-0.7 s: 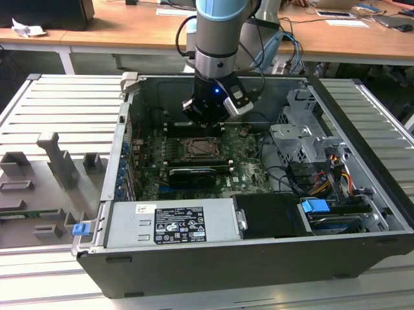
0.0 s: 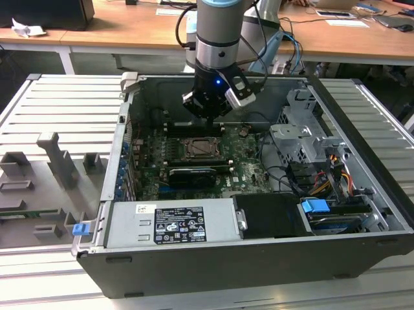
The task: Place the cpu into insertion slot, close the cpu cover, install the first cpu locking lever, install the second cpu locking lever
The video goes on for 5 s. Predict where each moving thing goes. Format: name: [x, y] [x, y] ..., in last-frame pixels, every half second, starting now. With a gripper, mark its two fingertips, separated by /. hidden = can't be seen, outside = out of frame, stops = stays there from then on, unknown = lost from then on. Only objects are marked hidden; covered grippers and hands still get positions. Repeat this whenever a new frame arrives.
gripper: [211, 136]/[210, 136] [211, 139]/[211, 139] [212, 136]/[211, 136] [212, 137]/[212, 137] [213, 139]/[212, 139] [213, 141]/[213, 141] [213, 144]/[213, 144] [213, 146]/[213, 146] stops

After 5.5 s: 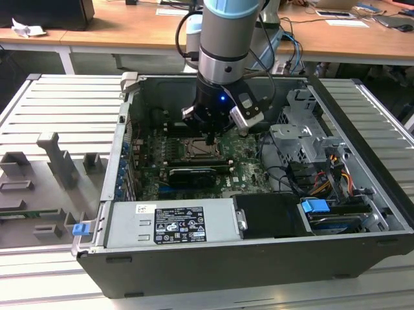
metal cpu locking lever: [212, 151] [212, 151] [208, 153] [205, 154] [203, 155] [202, 156] [201, 157] stops
gripper: [212, 153]/[212, 153] [213, 156]/[212, 156] [205, 160]/[205, 160] [198, 163]/[198, 163] [195, 165]/[195, 165] [192, 166]/[192, 166] [190, 168]/[190, 168] [190, 169]/[189, 169] [187, 170]/[187, 170] stops

